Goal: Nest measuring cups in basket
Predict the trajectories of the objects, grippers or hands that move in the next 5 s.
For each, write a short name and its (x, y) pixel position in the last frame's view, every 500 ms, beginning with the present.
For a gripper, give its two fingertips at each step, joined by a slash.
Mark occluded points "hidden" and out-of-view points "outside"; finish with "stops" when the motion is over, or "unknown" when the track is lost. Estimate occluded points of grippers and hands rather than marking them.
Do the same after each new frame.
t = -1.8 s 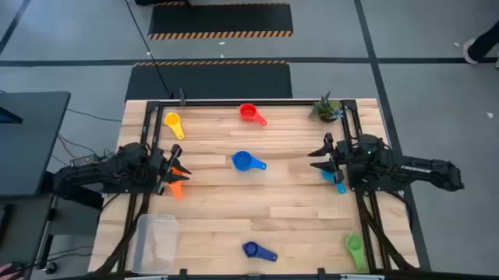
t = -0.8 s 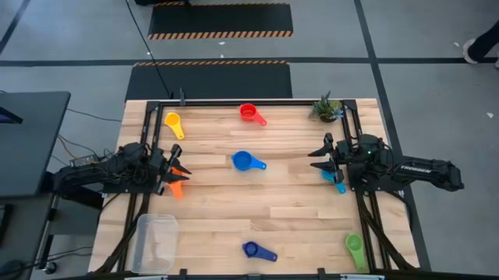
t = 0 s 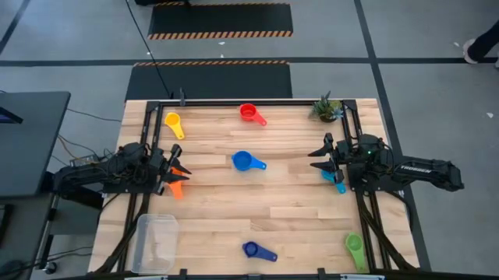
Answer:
robot's left gripper: (192, 174)/(190, 179) (192, 174)/(190, 179) (194, 167)/(192, 171) (187, 155)/(186, 159) (185, 149)/(184, 153) (180, 147)/(180, 150) (179, 147)/(179, 150) (179, 146)/(179, 150) (179, 146)/(179, 150) (179, 146)/(179, 149) (179, 142)/(180, 145)
robot's right gripper: (310, 163)/(308, 154) (310, 163)/(308, 154) (310, 163)/(308, 154) (312, 164)/(309, 156) (314, 161)/(310, 154) (317, 143)/(316, 135) (300, 136)/(301, 128) (269, 139)/(270, 131) (250, 126)/(252, 119) (242, 125)/(245, 118) (246, 126)/(249, 120)

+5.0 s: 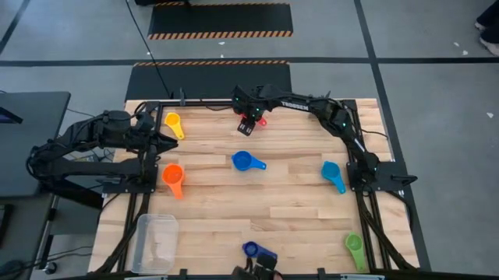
red measuring cup: (251, 114) (251, 114) (251, 114) (252, 115) (255, 117) (266, 126) (272, 135) (272, 135) (272, 133) stops
robot's right gripper: (246, 126)/(249, 120) (247, 122)/(250, 116) (247, 121)/(249, 115) (250, 123)/(251, 117) (250, 121)/(251, 120) (262, 128)/(262, 128) (263, 139)/(263, 139) (267, 142)/(267, 141) (269, 141)/(269, 134) (257, 124)/(257, 116) (255, 109)/(254, 100)

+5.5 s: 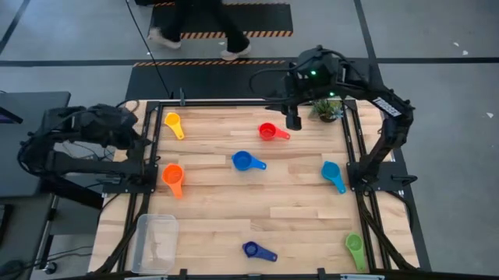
orange measuring cup: (174, 179) (174, 179) (174, 179) (174, 179) (173, 179) (172, 179) (176, 176) (195, 171) (211, 171) stops
robot's left gripper: (152, 143)/(152, 143) (162, 157)/(163, 158) (162, 173)/(167, 174) (177, 176)/(183, 178) (181, 174)/(186, 175) (179, 178)/(184, 178) (188, 175)/(188, 175) (207, 172)/(207, 172) (224, 176)/(224, 176) (224, 175)/(227, 179) (222, 168)/(226, 172)

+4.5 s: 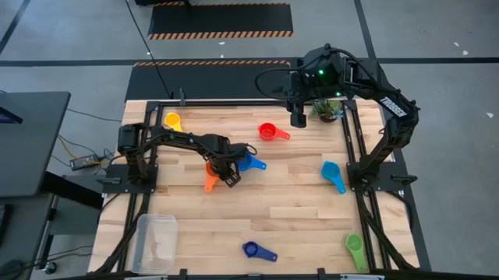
robot's left gripper: (224, 175)/(227, 179) (222, 168)/(226, 172) (219, 145)/(223, 150) (199, 123)/(204, 128) (177, 122)/(181, 127) (166, 123)/(170, 129) stops
robot's right gripper: (272, 104)/(272, 93) (273, 106)/(273, 94) (278, 123)/(277, 113) (272, 139)/(269, 130) (245, 155)/(244, 146) (244, 171)/(243, 163) (246, 177)/(244, 169) (244, 171)/(242, 164) (244, 168)/(242, 161) (242, 166)/(241, 159) (241, 162)/(241, 162)

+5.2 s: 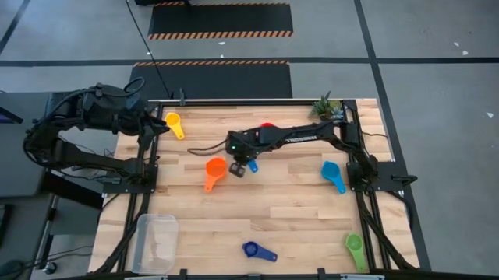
orange measuring cup: (214, 172) (214, 172) (214, 172) (215, 171) (219, 171) (232, 172) stops
blue measuring cup: (246, 157) (232, 161) (222, 163) (222, 166) (225, 170) (236, 170) stops
robot's left gripper: (167, 124)/(170, 129) (167, 123)/(170, 129) (161, 126)/(164, 132) (158, 127)/(162, 133) (158, 127)/(162, 133) (158, 127)/(162, 133) (158, 127)/(161, 133) (158, 127)/(161, 134) (175, 143)/(180, 147) (206, 173)/(210, 176) (209, 180)/(213, 183)
robot's right gripper: (236, 160)/(236, 160) (219, 158)/(219, 158) (207, 158)/(208, 158) (211, 163)/(211, 163) (213, 172)/(213, 172) (227, 173)/(228, 171) (222, 170)/(226, 167) (218, 158)/(220, 155) (260, 133)/(260, 133) (277, 137)/(277, 137) (261, 157)/(261, 157)

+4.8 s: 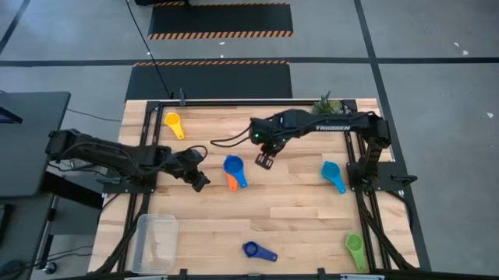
red measuring cup: hidden hidden hidden (272, 131) (272, 131) (272, 131) (272, 131) (272, 131) (273, 133) (275, 139) (277, 145)
orange measuring cup: (232, 172) (234, 172) (236, 172) (239, 171) (243, 169) (246, 168) hidden hidden hidden hidden hidden
blue measuring cup: (235, 169) (237, 169) (238, 168) (241, 167) (245, 166) stops
robot's left gripper: (207, 179)/(210, 182) (217, 183)/(220, 187) (225, 184)/(228, 187) (241, 182)/(243, 187) (246, 183)/(248, 187) (238, 183)/(240, 187) (236, 171)/(239, 176) (235, 160)/(237, 164) stops
robot's right gripper: (265, 152)/(265, 152) (257, 165)/(257, 165) (253, 169)/(253, 169) (253, 171)/(253, 171) (252, 179)/(252, 179) (253, 179)/(253, 179) (253, 170)/(253, 170) (260, 149)/(261, 146) (265, 142)/(267, 135) (268, 145)/(270, 138) (269, 148)/(269, 148)

